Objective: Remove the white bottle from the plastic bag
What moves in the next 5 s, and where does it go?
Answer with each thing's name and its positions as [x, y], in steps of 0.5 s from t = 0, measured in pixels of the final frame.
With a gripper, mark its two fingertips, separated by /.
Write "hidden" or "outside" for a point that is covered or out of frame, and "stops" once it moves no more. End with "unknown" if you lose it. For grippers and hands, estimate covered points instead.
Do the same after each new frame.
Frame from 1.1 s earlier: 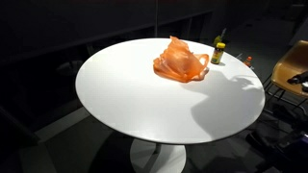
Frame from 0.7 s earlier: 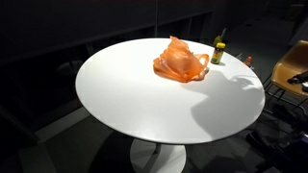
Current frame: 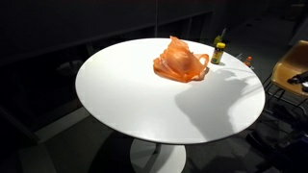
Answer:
white bottle with orange label: [187, 60] [187, 60] [187, 60] [187, 60] [187, 60] [187, 60] [187, 60] [187, 60] [187, 60] [187, 55] [189, 40]
black robot gripper: outside [263, 12]/[273, 11] [231, 20]/[243, 17] [224, 20]/[237, 16] [215, 23]/[230, 19] [202, 35]/[216, 32] [191, 46]/[205, 42] [184, 51]/[197, 47] [182, 52]/[193, 49] [184, 47]/[191, 44] [186, 33]/[193, 30]

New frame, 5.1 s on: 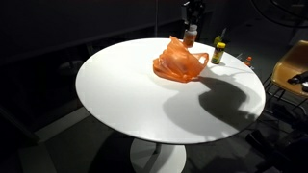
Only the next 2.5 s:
white bottle with orange label: [190, 37] [200, 32] [204, 43] [206, 51] [205, 53] [201, 52]
black robot gripper: [187, 29]/[194, 26] [198, 25]/[205, 22] [200, 37]/[207, 34] [200, 43]/[210, 40] [198, 39]/[211, 36] [196, 35]/[210, 32]

